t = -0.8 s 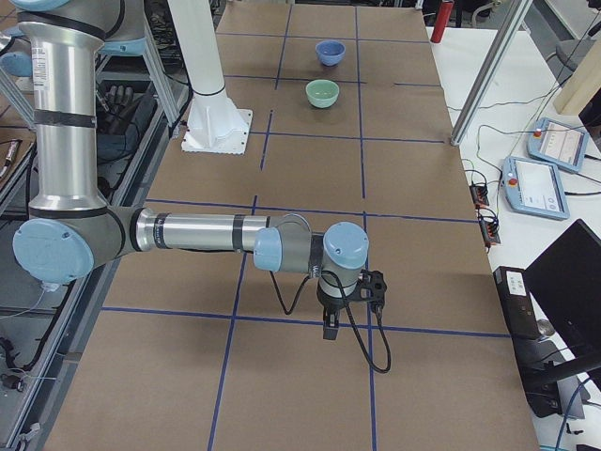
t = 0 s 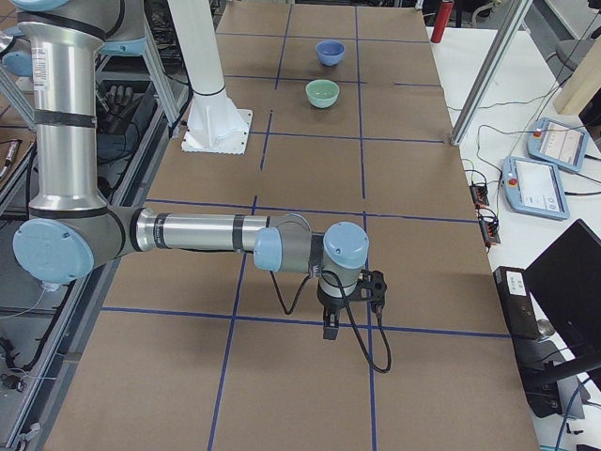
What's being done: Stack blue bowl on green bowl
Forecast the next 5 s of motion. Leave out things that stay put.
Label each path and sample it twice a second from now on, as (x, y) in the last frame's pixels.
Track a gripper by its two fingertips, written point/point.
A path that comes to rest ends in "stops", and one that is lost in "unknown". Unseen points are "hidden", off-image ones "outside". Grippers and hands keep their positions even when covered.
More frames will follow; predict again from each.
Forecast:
blue bowl: (330, 53) (330, 53) (330, 53) (330, 53) (329, 53) (330, 51) (331, 49) (330, 61) (328, 79) (326, 84) (324, 86)
left gripper: outside outside (328, 30)/(329, 27) (329, 44)/(330, 40) (328, 44)/(329, 42) (328, 43)/(329, 41) (328, 41)/(329, 39) (325, 53)/(326, 51) (322, 70)/(323, 68) (320, 76)/(321, 74) (318, 78)/(319, 75)

